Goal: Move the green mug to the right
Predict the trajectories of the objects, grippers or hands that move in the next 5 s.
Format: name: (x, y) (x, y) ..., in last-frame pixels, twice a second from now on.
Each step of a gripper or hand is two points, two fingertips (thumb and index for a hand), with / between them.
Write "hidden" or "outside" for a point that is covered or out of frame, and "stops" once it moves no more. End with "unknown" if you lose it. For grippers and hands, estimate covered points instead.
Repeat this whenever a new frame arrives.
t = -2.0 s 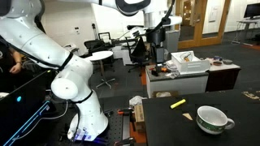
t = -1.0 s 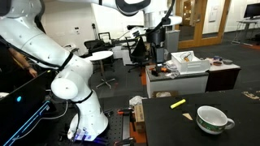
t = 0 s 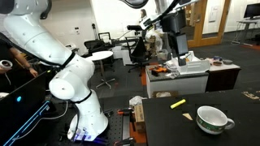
human hand on the left: (6, 65)/(11, 69) (8, 71)/(13, 75) outside outside (2, 65)/(5, 69) (2, 68)/(6, 72) (3, 70)/(7, 74) (4, 72)/(9, 76) (4, 74)/(9, 78) stops
gripper: (184, 65)/(176, 57) (204, 85)/(194, 73) (207, 100)/(196, 87) (208, 104)/(196, 91) (216, 110)/(202, 95) (221, 115)/(205, 101) (218, 119)/(203, 104) (223, 127)/(207, 111) (230, 133)/(213, 116) (229, 137)/(212, 119) (229, 138)/(212, 120)

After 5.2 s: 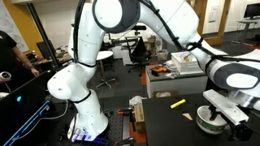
human hand on the left: (5, 75)/(11, 79) (3, 72)/(7, 77) (0, 71)/(2, 75) outside outside outside outside outside outside outside outside
gripper: (230, 140)/(213, 121) (232, 138)/(215, 120) (232, 136)/(215, 118) (235, 139)/(217, 121) (229, 138)/(220, 129) (225, 132)/(223, 130) (225, 132)/(223, 130) (223, 133)/(221, 131) (221, 136)/(220, 134) (214, 134)/(213, 132) (211, 134)/(210, 132)

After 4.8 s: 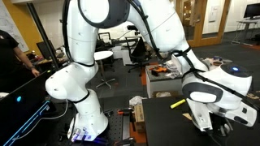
green and white mug: (211, 122) (209, 123) (207, 126) (205, 127) (203, 129) (202, 130) stops
gripper: (212, 133)/(210, 131) (210, 136)/(209, 134) (205, 138)/(205, 136) (203, 139)/(202, 137) (199, 142)/(199, 139) outside/(201, 144) (201, 144)/(200, 143) (200, 144)/(199, 141) outside/(199, 134) outside/(199, 127) (202, 143)/(201, 123)

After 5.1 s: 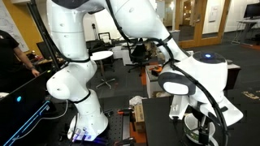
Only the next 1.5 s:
gripper: (203, 143)/(203, 123) (214, 137)/(210, 116) (218, 115)/(206, 98) (210, 97)/(194, 86)

